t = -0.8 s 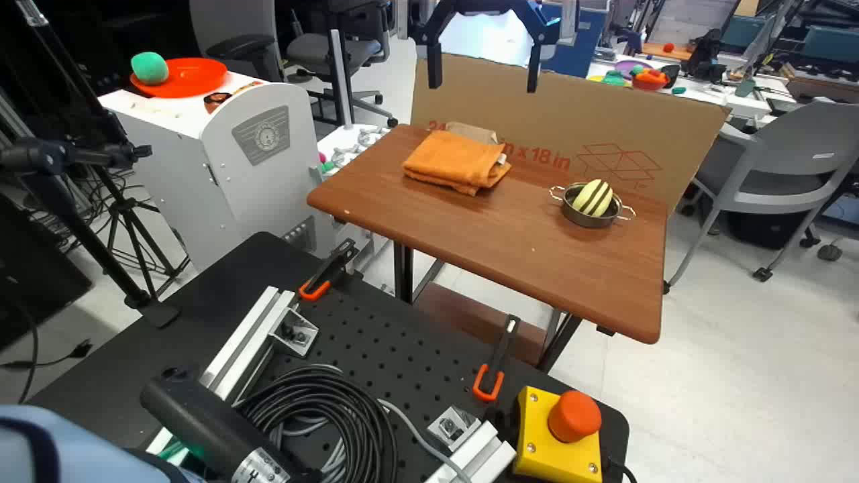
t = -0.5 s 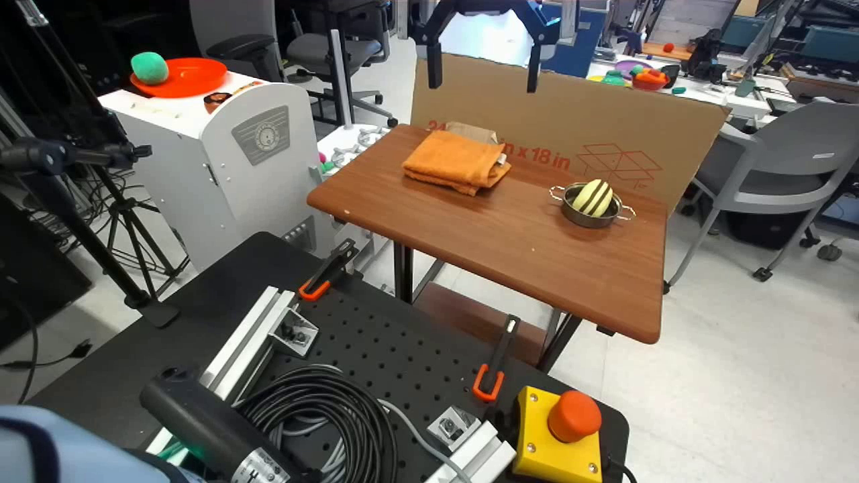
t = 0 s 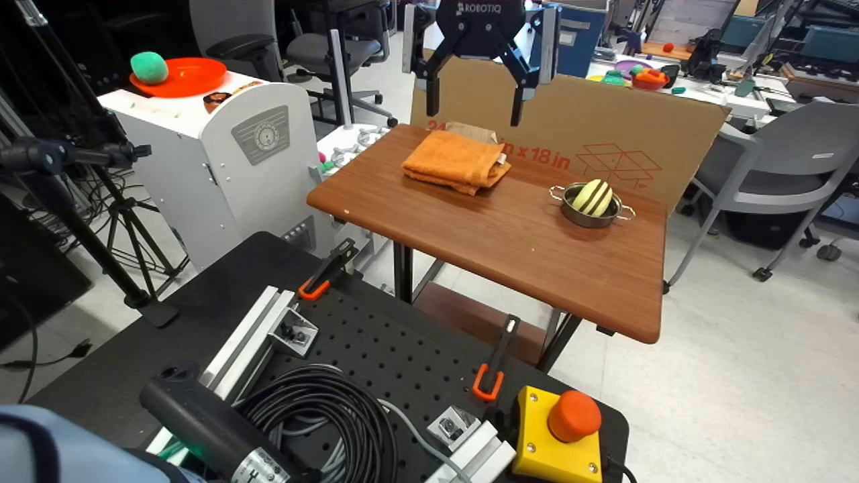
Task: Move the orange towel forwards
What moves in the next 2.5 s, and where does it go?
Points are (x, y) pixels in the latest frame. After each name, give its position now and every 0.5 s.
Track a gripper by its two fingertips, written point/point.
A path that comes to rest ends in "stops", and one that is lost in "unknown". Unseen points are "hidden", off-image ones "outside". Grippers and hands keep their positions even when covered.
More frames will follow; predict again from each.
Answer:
folded orange towel: (455, 161) (455, 161) (455, 161) (455, 163) (440, 177) (417, 202)
gripper: (513, 123)/(438, 115) (490, 129)/(440, 116) (482, 138)/(443, 126) (478, 173)/(442, 161) (466, 182)/(429, 170) (443, 210)/(403, 197)

